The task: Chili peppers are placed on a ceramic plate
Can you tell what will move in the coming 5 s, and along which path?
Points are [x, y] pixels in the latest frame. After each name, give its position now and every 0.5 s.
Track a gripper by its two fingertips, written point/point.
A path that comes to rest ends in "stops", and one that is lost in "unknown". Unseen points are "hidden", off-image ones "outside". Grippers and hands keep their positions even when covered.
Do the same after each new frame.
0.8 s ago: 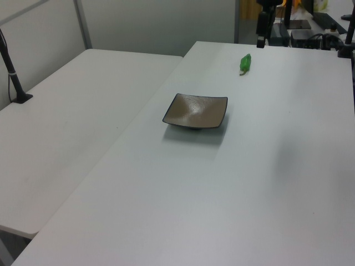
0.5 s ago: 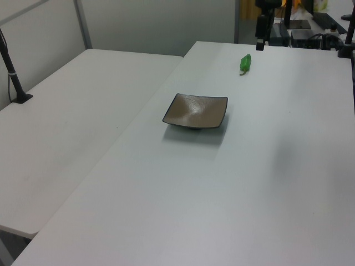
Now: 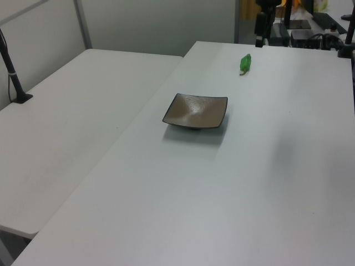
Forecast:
green chili pepper: [245, 64] [245, 64] [245, 64] [245, 64] [245, 64] [245, 64] [245, 64] [247, 64] [247, 64] [245, 52] [239, 40]
gripper: [264, 40]/[258, 48] [264, 30]/[247, 35] [259, 33]/[239, 33] [257, 43]/[238, 39] [254, 49]/[236, 44] [252, 56]/[236, 52] [250, 61]/[237, 58] [247, 61]/[239, 60] [246, 61]/[239, 60] [245, 54]/[238, 52] [238, 37]/[231, 35]

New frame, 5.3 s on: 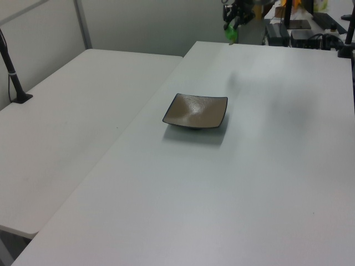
green chili pepper: [231, 34] [225, 39] [218, 55] [213, 73] [201, 91] [196, 104] [195, 108] stops
gripper: [230, 32]/[222, 31] [222, 37]/[215, 38] [215, 53]/[211, 55] [211, 71]/[210, 74] [198, 89]/[197, 93] [194, 101]/[193, 105] [193, 105]/[192, 109] [193, 102]/[192, 109] [194, 98]/[192, 108] [213, 65]/[210, 73] [265, 36]/[259, 43]

